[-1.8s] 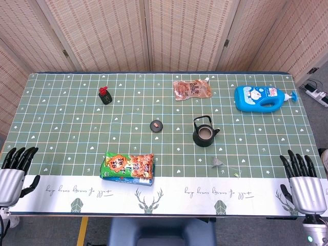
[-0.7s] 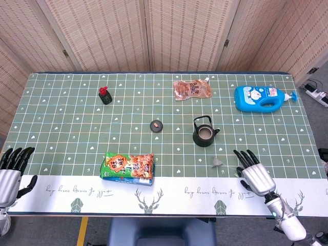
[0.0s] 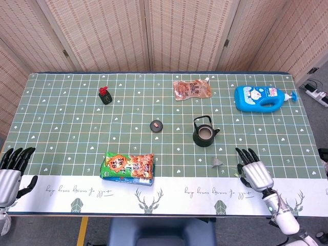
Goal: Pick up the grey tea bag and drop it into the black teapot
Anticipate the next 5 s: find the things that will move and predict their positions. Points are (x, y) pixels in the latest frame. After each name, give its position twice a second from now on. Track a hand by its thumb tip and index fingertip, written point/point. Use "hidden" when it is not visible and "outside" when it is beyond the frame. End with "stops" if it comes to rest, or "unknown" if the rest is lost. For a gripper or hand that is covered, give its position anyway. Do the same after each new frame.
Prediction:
grey tea bag: (217, 162) (217, 162) (217, 162) (217, 162) (217, 162) (217, 162) (217, 162) (217, 162) (215, 156) (212, 143) (208, 135)
right hand: (241, 178)/(240, 173) (239, 179)/(238, 175) (238, 177)/(237, 174) (237, 175)/(236, 173) (236, 174)/(235, 172) (236, 173)/(235, 172) (236, 172)/(235, 170) (233, 165)/(232, 163) (229, 145)/(228, 143) (226, 126)/(225, 124) (221, 117)/(220, 115)

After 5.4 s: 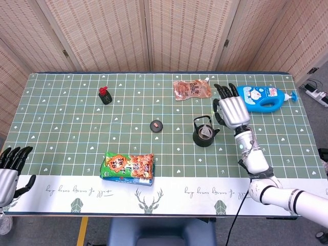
left hand: (34, 175)/(32, 148) (31, 175)/(28, 147) (30, 175)/(26, 147) stops
right hand: (216, 114)/(215, 111) (207, 117)/(206, 115) (199, 131)/(197, 128) (187, 144)/(182, 136) (197, 150)/(181, 125) (216, 142)/(204, 115) (216, 149)/(206, 124) (215, 151)/(206, 130) (212, 152)/(205, 133) (210, 152)/(204, 133) (223, 150)/(214, 125)

